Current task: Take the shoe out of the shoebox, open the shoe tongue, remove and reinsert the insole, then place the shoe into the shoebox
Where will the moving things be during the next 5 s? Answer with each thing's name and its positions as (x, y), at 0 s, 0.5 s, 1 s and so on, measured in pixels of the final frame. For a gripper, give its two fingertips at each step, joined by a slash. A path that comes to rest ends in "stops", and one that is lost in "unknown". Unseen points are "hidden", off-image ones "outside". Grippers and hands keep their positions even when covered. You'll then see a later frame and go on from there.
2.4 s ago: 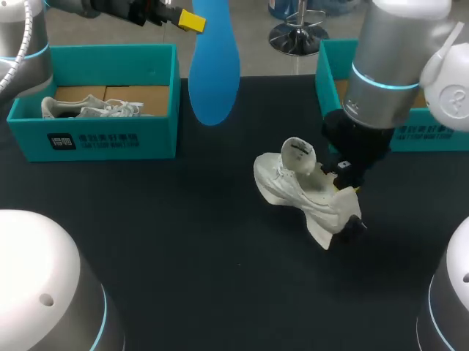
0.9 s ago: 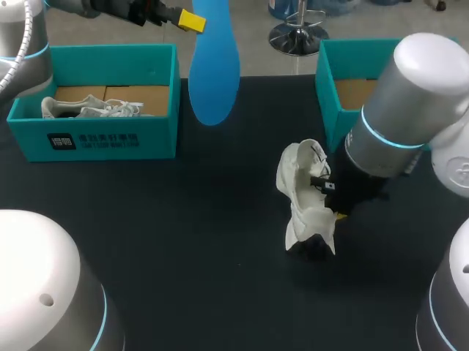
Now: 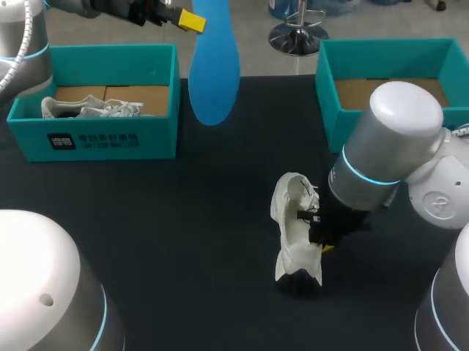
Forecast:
blue and black insole: (213, 57) (213, 57) (213, 57) (213, 57) (213, 57) (213, 57) (213, 57) (213, 57) (210, 55) (182, 74) (182, 102)
robot's left gripper: (204, 27)/(203, 27) (204, 27)/(203, 27) (204, 27)/(203, 27) (204, 27)/(203, 27) (204, 27)/(203, 27) (203, 27)/(203, 27) (204, 27)/(203, 27) (204, 27)/(203, 27) (203, 27)/(202, 26) (164, 68)/(164, 69) (171, 106)/(170, 107)
robot's right gripper: (314, 248)/(319, 248) (295, 219)/(329, 226) (293, 146)/(325, 168) (295, 121)/(314, 150) (296, 121)/(299, 157) (306, 127)/(312, 167) (308, 124)/(307, 168) (301, 119)/(302, 163) stops

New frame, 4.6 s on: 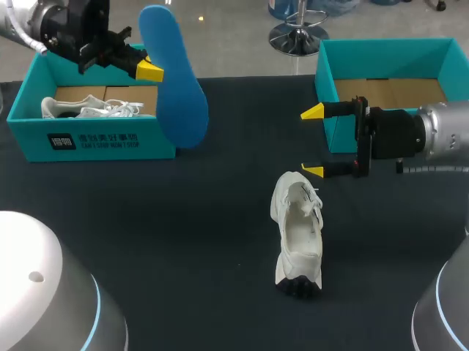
blue and black insole: (175, 79) (183, 108) (182, 110) (181, 110) (203, 131) (225, 151) (249, 168) (280, 169) (287, 165) (287, 160) (287, 159)
robot's left gripper: (163, 76)/(162, 77) (173, 107)/(172, 109) (171, 110)/(171, 111) (171, 110)/(171, 112) (148, 140)/(148, 141) (181, 157)/(180, 158) (239, 166)/(239, 168) (268, 166)/(267, 168) (278, 165)/(278, 166) (277, 163)/(277, 164) (267, 139)/(263, 155)
robot's right gripper: (301, 120)/(302, 164) (301, 119)/(302, 164) (301, 119)/(302, 164) (301, 119)/(302, 164) (301, 119)/(302, 164) (301, 119)/(302, 164) (301, 119)/(302, 164) (301, 120)/(302, 164) (301, 125)/(302, 159) (301, 141)/(301, 144) (301, 141)/(301, 143)

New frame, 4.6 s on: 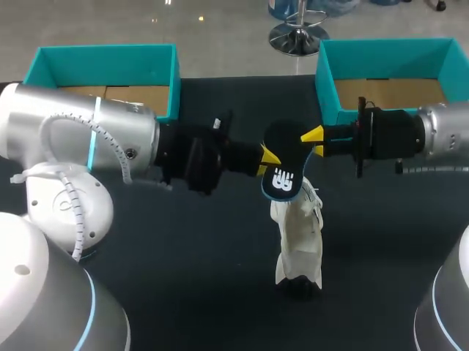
robot's left gripper: (277, 162)/(276, 164) (259, 131)/(253, 153) (218, 83)/(194, 120) (203, 83)/(167, 105) (222, 63)/(178, 82) (256, 70)/(207, 81) (290, 87)/(238, 92) (292, 81)/(239, 88) (241, 104)/(193, 120) (195, 108)/(158, 135) (196, 104)/(171, 142)

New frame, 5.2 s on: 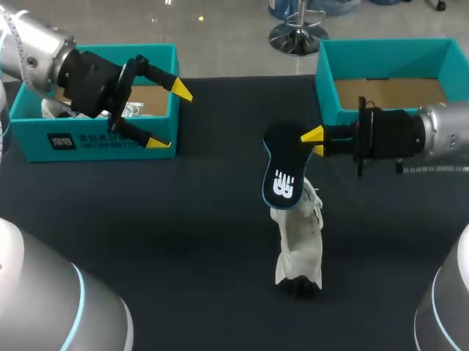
blue and black insole: (287, 164) (287, 164) (287, 164) (287, 164) (287, 164) (287, 164) (287, 164) (281, 165) (274, 166) (267, 167) (261, 169)
robot's left gripper: (189, 101)/(170, 143) (195, 105)/(178, 146) (194, 103)/(176, 145) (203, 103)/(190, 146) (236, 115)/(228, 161) (270, 119)/(261, 164) (287, 121)/(277, 166) (285, 125)/(279, 152) (283, 142)/(283, 145) (269, 149)/(268, 152) (247, 161)/(246, 164)
robot's right gripper: (302, 141)/(302, 143) (302, 141)/(302, 143) (302, 141)/(302, 143) (302, 141)/(302, 143) (302, 141)/(302, 143) (302, 141)/(302, 143) (302, 141)/(302, 143) (302, 141)/(302, 143) (302, 141)/(302, 143) (318, 122)/(323, 148) (333, 100)/(356, 136)

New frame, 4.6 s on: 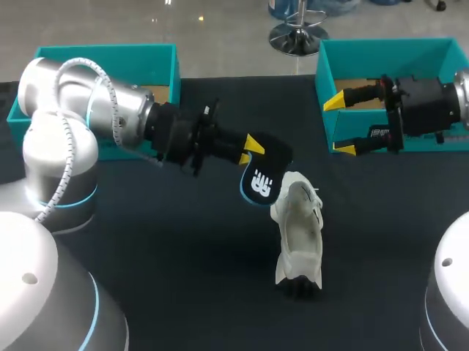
blue and black insole: (266, 167) (260, 170) (254, 173) (250, 174) (250, 174) (249, 175) (249, 175) (249, 175) (249, 175) (262, 192) (283, 217)
robot's left gripper: (263, 153)/(262, 155) (247, 161)/(246, 164) (247, 161)/(246, 164) (247, 161)/(246, 164) (247, 161)/(246, 164) (247, 161)/(246, 164) (247, 161)/(246, 164) (247, 161)/(246, 164) (247, 161)/(246, 164) (250, 170)/(248, 173) (284, 206)/(282, 208)
robot's right gripper: (323, 112)/(331, 144) (331, 100)/(357, 135) (325, 90)/(355, 120) (335, 123)/(373, 139) (393, 144)/(433, 159) (424, 148)/(467, 165) (426, 149)/outside (425, 150)/(468, 166) (429, 133)/outside (429, 131)/outside (429, 130)/outside

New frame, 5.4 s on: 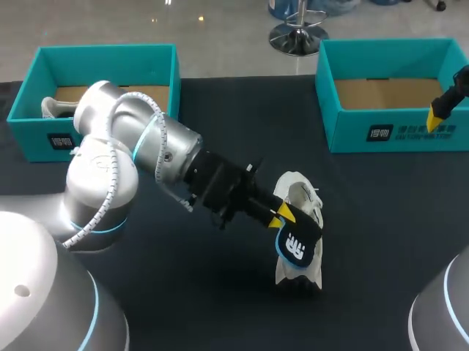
blue and black insole: (300, 234) (290, 252) (289, 259) (292, 259) (296, 256) (301, 252) (302, 243) (299, 236) (301, 238) (301, 236) (298, 229)
robot's left gripper: (293, 222)/(291, 225) (287, 237)/(286, 240) (287, 248)/(286, 251) (285, 249)/(284, 251) (292, 249)/(291, 251) (296, 244)/(295, 247) (298, 232)/(297, 234) (295, 227)/(292, 233) (297, 222)/(284, 246) (295, 235)/(294, 237) (289, 228)/(289, 229)

